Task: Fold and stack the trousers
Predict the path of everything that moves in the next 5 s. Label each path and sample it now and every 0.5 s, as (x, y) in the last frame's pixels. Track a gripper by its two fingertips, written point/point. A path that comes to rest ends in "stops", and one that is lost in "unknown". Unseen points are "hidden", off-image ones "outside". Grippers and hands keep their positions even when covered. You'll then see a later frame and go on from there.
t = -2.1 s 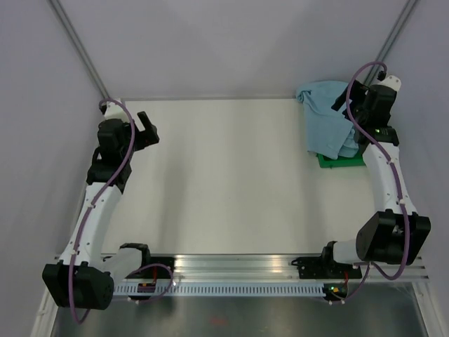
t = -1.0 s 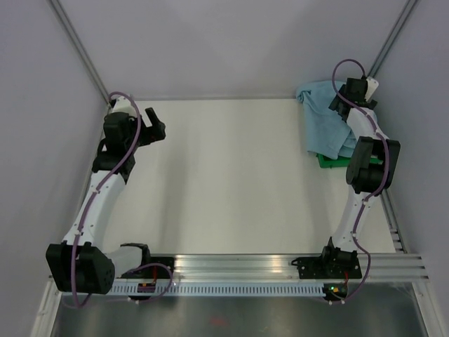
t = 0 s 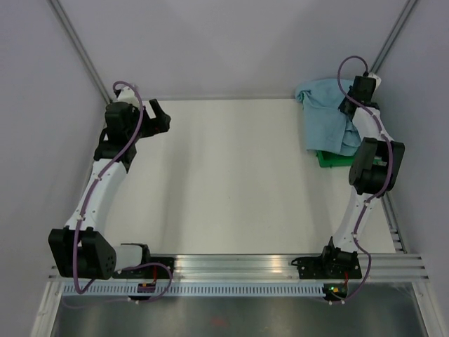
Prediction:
light blue trousers: (335, 115) (280, 98) (239, 110) (232, 132) (225, 154) (225, 155) (225, 155) (217, 154) (199, 155) (190, 161) (190, 161)
robot's left gripper: (147, 121)/(169, 117) (140, 86)/(164, 83) (116, 89)/(143, 82) (120, 105)/(146, 99) (117, 123)/(142, 113) (176, 126)/(199, 124) (179, 151)/(202, 151) (192, 153)/(192, 153) (130, 149)/(132, 148) (113, 154)/(130, 141) (158, 154)/(178, 151)
robot's right gripper: (346, 107)/(346, 107) (265, 32)/(265, 32) (206, 44)/(206, 44) (216, 131)/(216, 131) (174, 128)/(190, 120) (254, 104)/(276, 106) (263, 122)/(285, 124) (261, 128)/(282, 130) (276, 123)/(298, 126) (291, 123)/(312, 127) (275, 137)/(291, 139)

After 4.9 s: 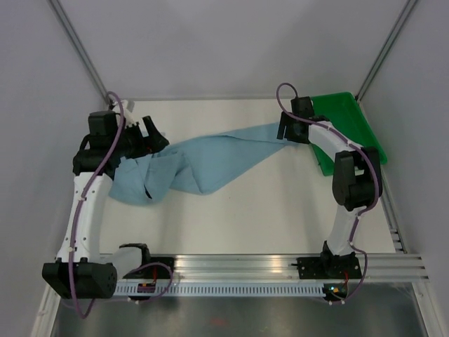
light blue trousers: (190, 161) (190, 161) (198, 169) (207, 176) (214, 182) (214, 182) (215, 181) (215, 180) (215, 180) (214, 179) (209, 159)
robot's left gripper: (148, 147)/(168, 142) (169, 163)/(187, 159) (177, 156)/(195, 153) (153, 152)/(174, 147) (137, 168)/(157, 163) (141, 178)/(144, 176) (121, 171)/(121, 171) (118, 188)/(118, 188) (119, 188)/(119, 188) (119, 188)/(119, 188) (109, 168)/(109, 168)
robot's right gripper: (280, 137)/(297, 140) (241, 146)/(255, 145) (259, 153)/(259, 153) (276, 188)/(276, 188) (267, 166)/(273, 167) (225, 137)/(235, 136) (164, 161)/(179, 157) (169, 156)/(184, 154) (166, 149)/(180, 151) (170, 151)/(170, 151) (187, 98)/(187, 98)

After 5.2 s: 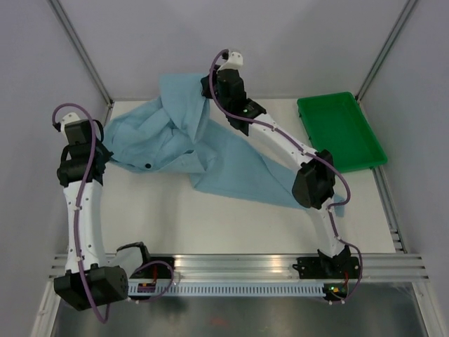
light blue trousers: (207, 150) (199, 151) (198, 158) (197, 165) (196, 168) (197, 166) (198, 161) (191, 150) (203, 151) (212, 158) (213, 158)
robot's left gripper: (99, 155)/(99, 155) (93, 139)/(93, 139) (91, 145)/(91, 145) (90, 147)/(90, 147) (93, 148)/(93, 148) (93, 148)/(93, 148) (84, 139)/(84, 139) (62, 118)/(62, 118) (80, 131)/(80, 131) (81, 142)/(81, 142) (75, 144)/(92, 130)
robot's right gripper: (203, 79)/(203, 79) (237, 95)/(237, 95) (254, 106)/(255, 106) (236, 123)/(244, 125) (242, 141)/(254, 142) (247, 137)/(247, 137) (302, 92)/(302, 92) (341, 100)/(341, 100) (325, 82)/(325, 82) (308, 89)/(308, 89) (290, 80)/(306, 83)

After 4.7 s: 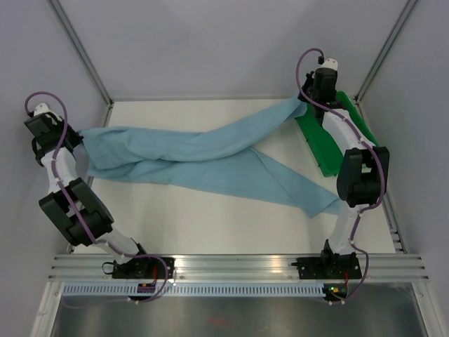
light blue trousers: (210, 157) (215, 159) (215, 159) (215, 159) (215, 159) (215, 159) (217, 160) (220, 165) (221, 170) (219, 175) (218, 176)
robot's left gripper: (78, 135)/(78, 135) (73, 144)/(91, 130) (104, 168)/(119, 154) (131, 189)/(135, 182) (128, 189)/(134, 176) (130, 191)/(133, 180) (130, 174)/(131, 168) (131, 181)/(131, 181) (141, 206)/(141, 206) (135, 215)/(147, 195) (139, 175)/(140, 174)
robot's right gripper: (303, 89)/(303, 89) (285, 82)/(306, 85) (289, 111)/(309, 114) (268, 166)/(282, 166) (254, 174)/(269, 174) (250, 158)/(267, 158) (258, 161)/(275, 164) (275, 164)/(294, 170) (309, 151)/(329, 162) (278, 136)/(297, 141) (261, 175)/(263, 175)

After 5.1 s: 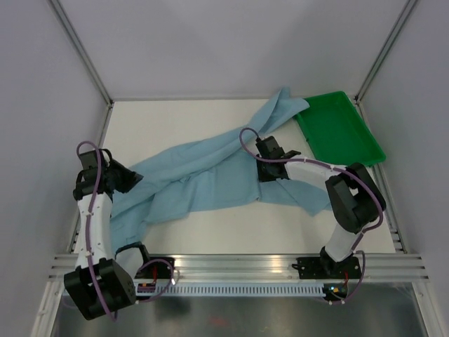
light blue trousers: (218, 176) (215, 180) (215, 187) (214, 187) (208, 187) (203, 185) (203, 185) (203, 185) (204, 186) stops
robot's left gripper: (141, 177)/(141, 176) (128, 175)/(128, 174) (122, 188)/(122, 188) (123, 191)/(123, 191) (115, 167)/(115, 167) (120, 152)/(120, 152) (122, 150)/(129, 135) (138, 166)/(146, 151) (145, 168)/(153, 154) (145, 172)/(153, 157) (140, 164)/(148, 150)
robot's right gripper: (261, 179)/(262, 179) (267, 197)/(267, 197) (272, 205)/(273, 205) (254, 164)/(257, 164) (273, 156)/(277, 156) (278, 125)/(289, 128) (260, 108)/(275, 115) (262, 113)/(277, 119) (270, 108)/(270, 108) (278, 116)/(278, 116) (283, 156)/(303, 165)

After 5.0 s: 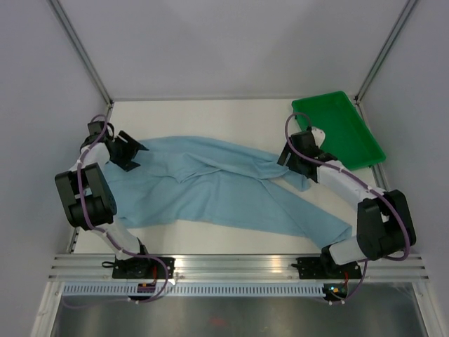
green plastic tray: (339, 132) (339, 132) (339, 132) (332, 130) (320, 127) (319, 119) (319, 113) (320, 109) stops
robot's left gripper: (140, 164)/(148, 150) (156, 162)/(167, 151) (152, 159)/(164, 148) (152, 159)/(164, 149) (152, 160)/(164, 150) (153, 161)/(165, 151) (151, 159)/(163, 148) (150, 158)/(162, 148) (149, 152)/(162, 143) (157, 148)/(171, 141) (158, 153)/(172, 145)
robot's right gripper: (282, 160)/(302, 168) (304, 118)/(326, 126) (302, 120)/(320, 118) (300, 132)/(307, 131) (293, 133)/(293, 133) (304, 140)/(304, 140) (314, 132)/(315, 130) (314, 121)/(325, 103) (334, 73)/(358, 81) (322, 157)/(327, 179) (307, 148)/(309, 168)

